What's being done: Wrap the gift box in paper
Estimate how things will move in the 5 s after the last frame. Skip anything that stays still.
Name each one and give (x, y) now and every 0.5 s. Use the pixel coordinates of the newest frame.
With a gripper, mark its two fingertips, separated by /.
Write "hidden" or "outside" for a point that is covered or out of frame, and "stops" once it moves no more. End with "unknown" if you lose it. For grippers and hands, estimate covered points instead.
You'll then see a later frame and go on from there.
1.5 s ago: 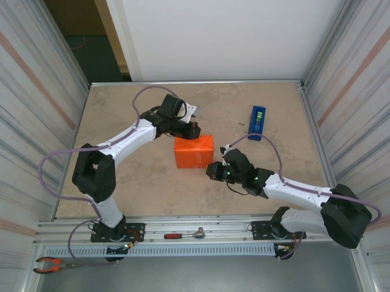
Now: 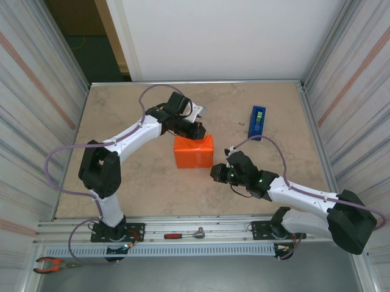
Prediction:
orange wrapped gift box: (194, 151) (194, 151) (194, 151) (194, 151) (194, 151) (192, 142) (190, 125) (189, 120) stops
robot's left gripper: (204, 135)/(205, 135) (202, 131)/(203, 131) (201, 133)/(202, 133) (171, 116)/(184, 118) (164, 168)/(181, 169) (169, 149)/(186, 149) (158, 128)/(176, 126) (122, 123)/(144, 124) (114, 143)/(135, 142) (121, 136)/(141, 138) (121, 135)/(141, 137)
robot's right gripper: (211, 170)/(211, 170) (212, 171)/(212, 171) (212, 170)/(212, 170) (215, 165)/(227, 169) (212, 167)/(229, 169) (210, 147)/(225, 152) (226, 132)/(242, 141) (268, 135)/(289, 144) (269, 144)/(289, 151) (264, 134)/(284, 138) (265, 133)/(286, 137)

